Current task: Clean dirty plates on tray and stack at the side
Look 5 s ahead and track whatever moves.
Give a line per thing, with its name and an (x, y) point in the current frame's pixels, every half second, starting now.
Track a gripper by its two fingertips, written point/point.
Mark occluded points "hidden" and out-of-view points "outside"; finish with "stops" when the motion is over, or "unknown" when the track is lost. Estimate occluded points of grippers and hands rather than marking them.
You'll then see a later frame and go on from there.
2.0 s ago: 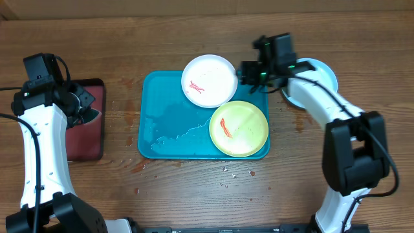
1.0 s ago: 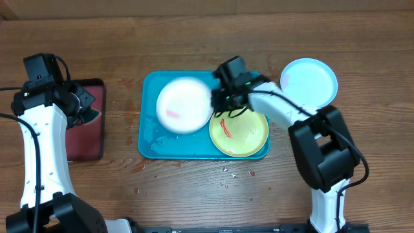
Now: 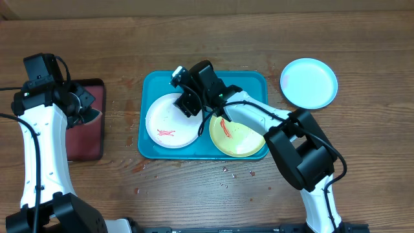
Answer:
white plate: (175, 120) (175, 120) (172, 127) (173, 128) (173, 128) (163, 121) (168, 111) (173, 107) stops
green and pink sponge: (90, 115) (90, 115) (91, 115) (91, 115) (91, 115) (99, 111) (133, 100) (158, 95) (170, 101) (160, 104) (166, 100)
robot's left gripper: (83, 108)/(83, 108) (83, 108)/(83, 108) (84, 108)/(84, 107) (83, 107)/(84, 107) (83, 107)/(84, 107) (90, 105)/(90, 105) (136, 95)/(137, 95) (159, 91)/(159, 91) (172, 99)/(172, 99) (157, 100)/(157, 100) (165, 88)/(165, 88)
robot's right gripper: (175, 103)/(187, 88) (177, 108)/(186, 95) (185, 106)/(187, 104) (177, 97)/(186, 89) (179, 111)/(185, 102) (184, 103)/(184, 103) (197, 101)/(198, 101) (200, 101)/(201, 101) stops

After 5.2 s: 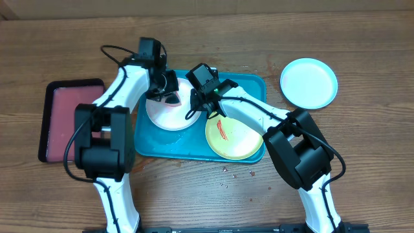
white plate: (173, 104) (174, 104) (173, 104) (176, 100) (168, 97) (168, 91) (190, 78) (241, 62) (288, 68) (306, 81) (309, 83)
green and pink sponge: (171, 97) (158, 97) (147, 85) (117, 90) (68, 105) (54, 113) (54, 113) (55, 113) (57, 111) stops
robot's left gripper: (174, 92)/(174, 92) (150, 98)/(150, 98) (149, 78)/(149, 78) (128, 86)/(128, 86) (52, 105)/(52, 105) (48, 111)/(48, 111) (49, 111)/(49, 111) (49, 111)/(49, 111) (50, 110)/(50, 110) (54, 108)/(54, 108) (53, 108)/(54, 108)
robot's right gripper: (203, 101)/(203, 101) (203, 101)/(203, 101) (203, 101)/(203, 101) (208, 95)/(208, 95) (187, 83)/(187, 83) (171, 79)/(171, 79) (194, 68)/(194, 68) (259, 55)/(259, 55) (323, 83)/(323, 83) (319, 89)/(327, 94) (267, 88)/(278, 90)

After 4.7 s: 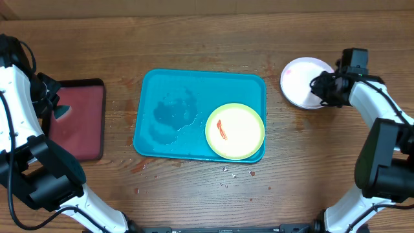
yellow plate: (235, 131) (235, 131) (235, 131) (231, 131) (224, 131) (206, 113) (204, 109) stops
green and pink sponge: (59, 110) (60, 110) (60, 109) (63, 107) (67, 102) (117, 83) (179, 85) (196, 100) (202, 105) (200, 105) (197, 106)
robot's left gripper: (54, 108)/(54, 108) (54, 108)/(54, 108) (54, 107)/(54, 107) (56, 105)/(56, 105) (62, 99)/(63, 99) (117, 79)/(117, 79) (182, 77)/(182, 77) (205, 96)/(205, 96) stops
robot's right gripper: (308, 87)/(316, 92) (242, 100)/(258, 96) (245, 118)/(260, 112) (249, 121)/(255, 120) (246, 128)/(251, 127) (232, 109)/(232, 109) (230, 108)/(230, 108) (229, 106)/(230, 106) (230, 108)/(230, 108) (233, 110)/(235, 111) (233, 110)/(236, 111)

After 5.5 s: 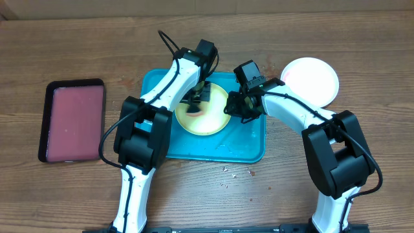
yellow plate: (202, 108) (205, 105) (205, 103) (198, 102) (167, 92) (161, 90) stops
green and pink sponge: (195, 107) (200, 102) (206, 103) (193, 100) (156, 90) (150, 85) (96, 94) (84, 108) (85, 119) (83, 117) (82, 116)
robot's left gripper: (191, 102)/(192, 102) (184, 96)/(184, 96) (220, 103)/(220, 103) (187, 93)/(187, 93) (143, 88)/(143, 87) (154, 79)/(154, 79) (85, 90)/(85, 90) (80, 108)/(80, 108) (68, 122)/(85, 107) (70, 122)/(92, 102) (70, 122)/(92, 101)
robot's right gripper: (231, 110)/(234, 111) (228, 109)/(231, 109) (232, 107)/(233, 108) (232, 108)/(233, 108) (233, 110)/(234, 110) (183, 88)/(206, 87) (181, 91)/(200, 94) (175, 90)/(192, 93) (177, 93)/(193, 95) (175, 87)/(191, 90) (185, 98)/(191, 99)

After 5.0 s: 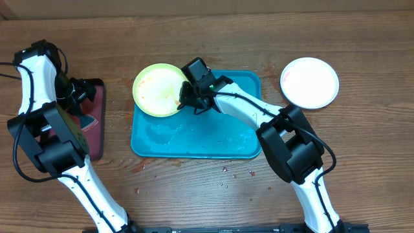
yellow plate: (161, 90) (180, 98) (199, 95) (215, 69) (215, 69) (224, 70) (265, 70) (317, 74) (311, 80) stops
robot's right gripper: (185, 98)/(191, 99) (210, 101)/(210, 101) (230, 94)/(230, 95) (239, 64)/(239, 64) (229, 62)/(229, 61) (218, 71)/(218, 71) (308, 62)/(308, 62) (343, 91)/(343, 91) (324, 90)/(336, 100) (298, 87)/(330, 99) (274, 132)/(310, 134)

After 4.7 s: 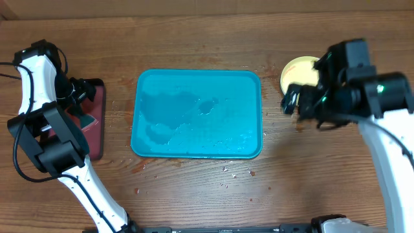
robot's left gripper: (70, 122)/(92, 101) (70, 122)/(92, 101) (70, 122)/(92, 101) (70, 122)/(92, 101) (70, 122)/(92, 101) (70, 122)/(92, 101) (70, 122)/(92, 101) (70, 122)/(92, 101) (70, 122)/(92, 101) (49, 107)/(73, 83) (44, 88)/(72, 59)
robot's right gripper: (283, 105)/(318, 111) (274, 134)/(310, 135) (273, 130)/(308, 131) (292, 125)/(325, 123) (298, 137)/(329, 133) (292, 133)/(322, 127) (296, 131)/(328, 128) stops

